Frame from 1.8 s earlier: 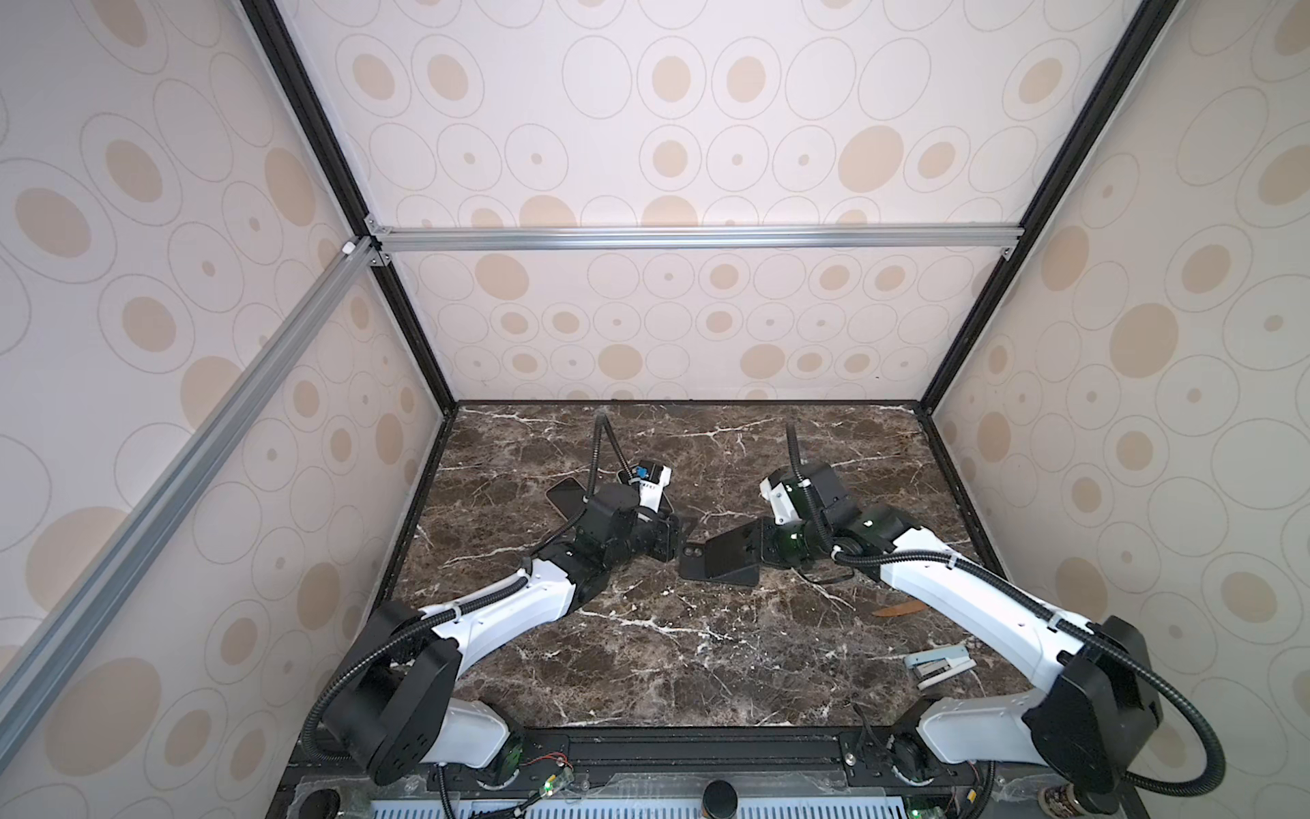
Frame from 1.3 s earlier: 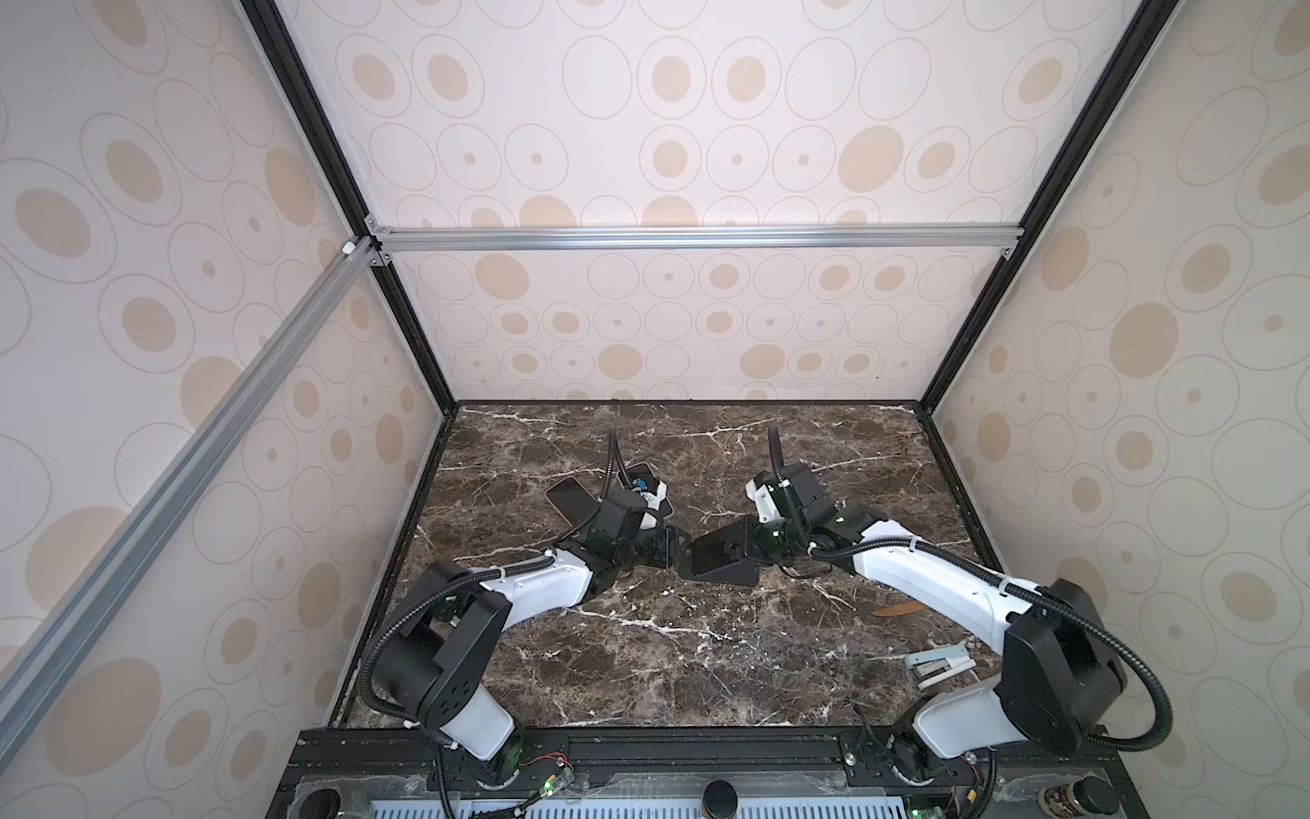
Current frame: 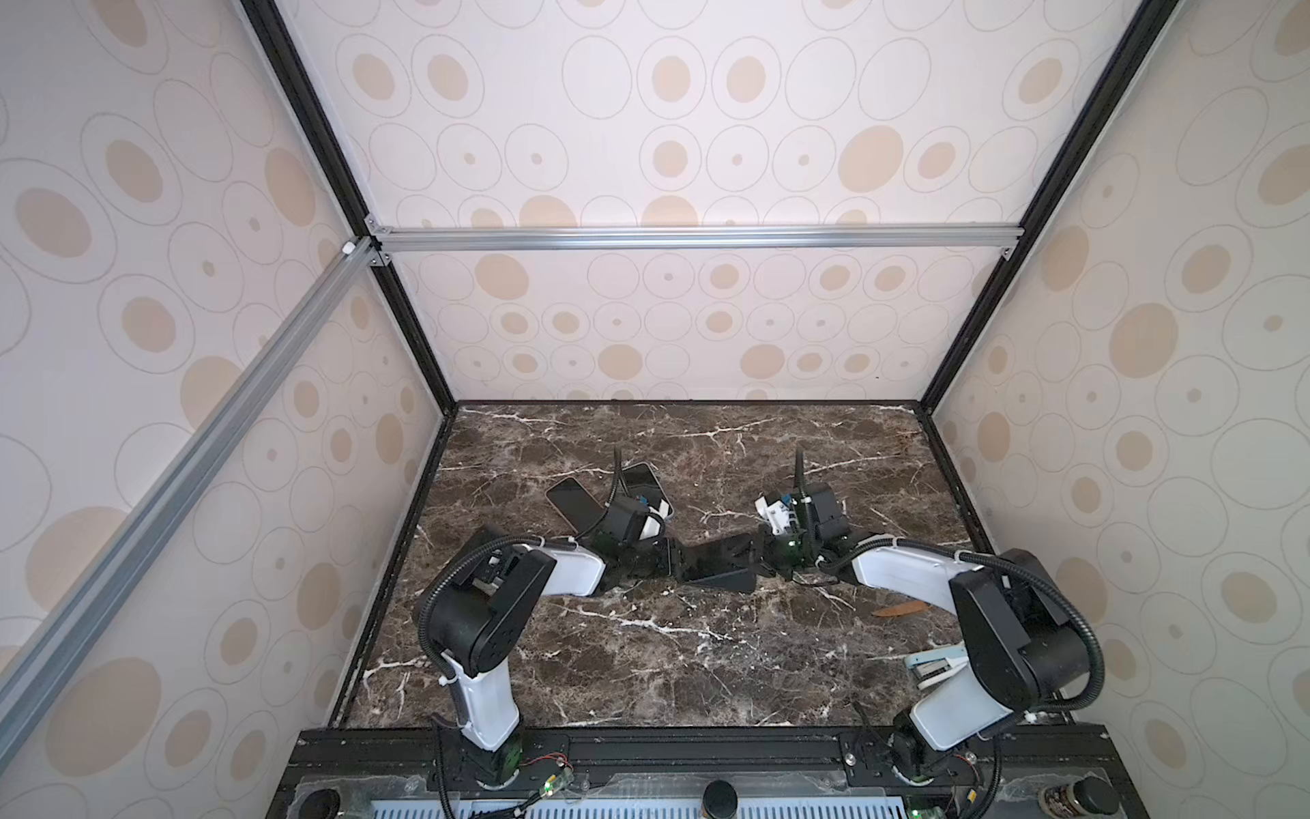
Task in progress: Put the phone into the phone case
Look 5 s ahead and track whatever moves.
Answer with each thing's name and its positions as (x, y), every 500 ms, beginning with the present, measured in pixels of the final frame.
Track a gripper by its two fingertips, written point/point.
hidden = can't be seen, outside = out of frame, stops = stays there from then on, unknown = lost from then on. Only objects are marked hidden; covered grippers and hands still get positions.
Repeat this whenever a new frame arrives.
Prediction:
robot's right gripper: (729, 559)/(731, 560) (724, 564)/(726, 565) (728, 566)/(737, 572) (741, 567)/(759, 574) (749, 576)/(761, 580) (748, 579)/(753, 581) (749, 578)/(750, 579) (749, 578)/(752, 579) (749, 583)/(751, 583) (748, 585)/(751, 585) (746, 564)/(759, 564)

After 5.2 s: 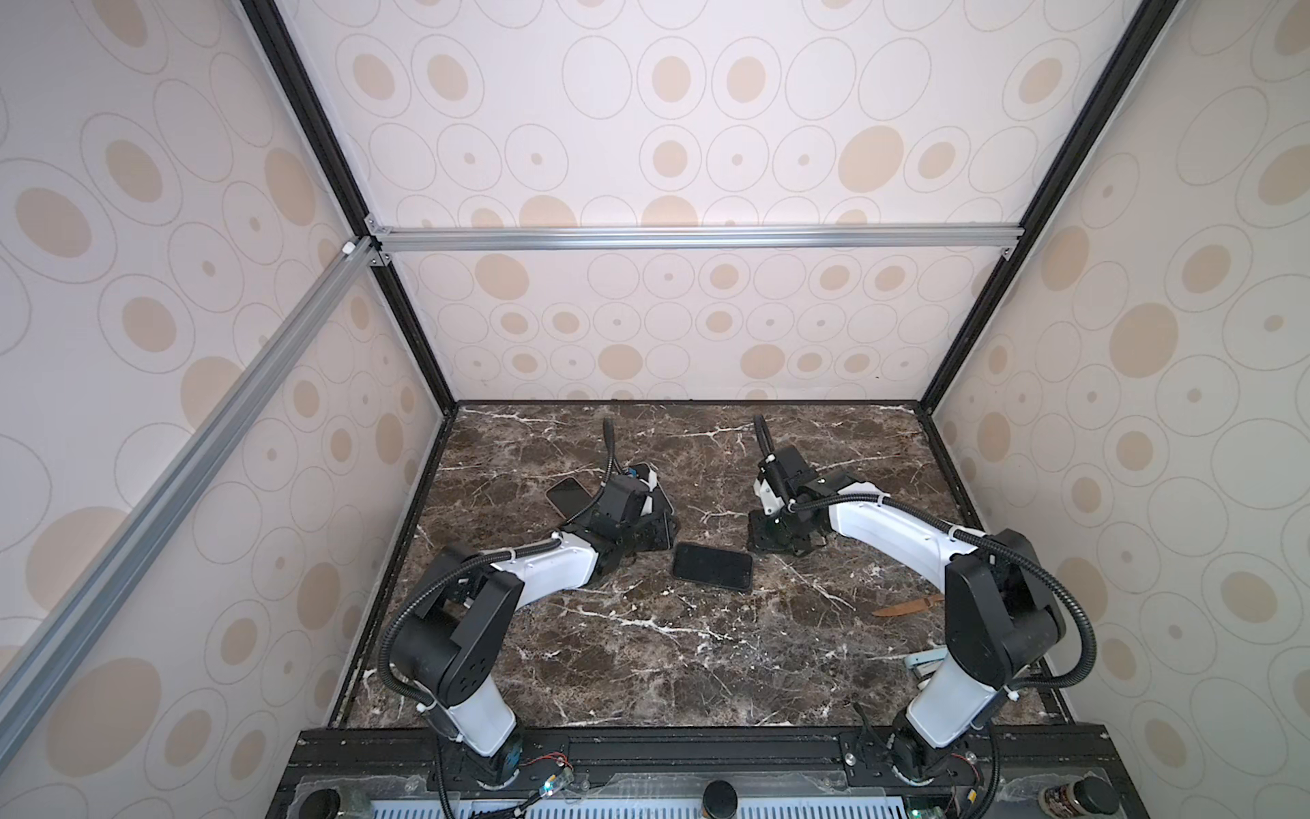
robot's left gripper: (671, 527)/(681, 525) (675, 549)/(685, 547) stops
robot's right gripper: (749, 546)/(762, 546) (753, 564)/(758, 565) (749, 565)/(753, 565) (750, 570)/(753, 570) (750, 571)/(753, 571) (744, 561)/(746, 561) (722, 534)/(725, 534) (752, 567)/(757, 566) (752, 588)/(756, 589) stops

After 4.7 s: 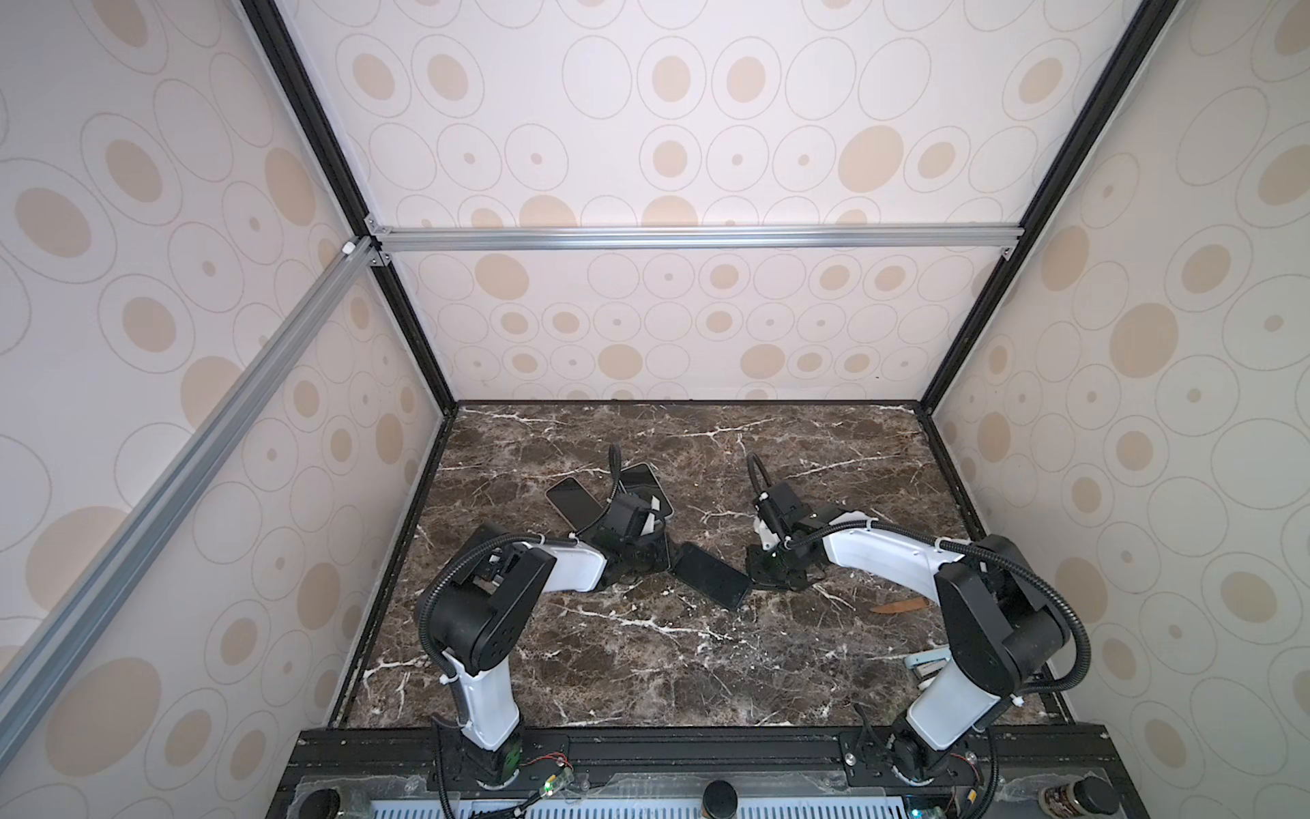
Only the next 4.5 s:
black phone case: (710, 575) (710, 575) (709, 575) (706, 575) (704, 575) (707, 574) (743, 531) (773, 492) stops
dark smartphone: (710, 575) (710, 575) (709, 575) (706, 575) (704, 575) (707, 574) (743, 531) (773, 492) stops
robot's left gripper: (676, 555)/(683, 553) (676, 555)/(683, 553) (677, 556)/(683, 554) (676, 555)/(682, 553) (636, 482)/(653, 481) (608, 477)/(627, 476) (593, 474)/(612, 471) (529, 458)/(551, 450) (458, 523)/(482, 508) (470, 523)/(497, 512)
robot's right gripper: (750, 584)/(755, 585) (748, 581)/(751, 582) (748, 587)/(751, 587) (742, 582)/(749, 583) (700, 581)/(733, 563) (701, 596)/(728, 570) (724, 541)/(755, 533) (750, 494)/(790, 496) (831, 449)/(882, 454) (839, 500)/(889, 502)

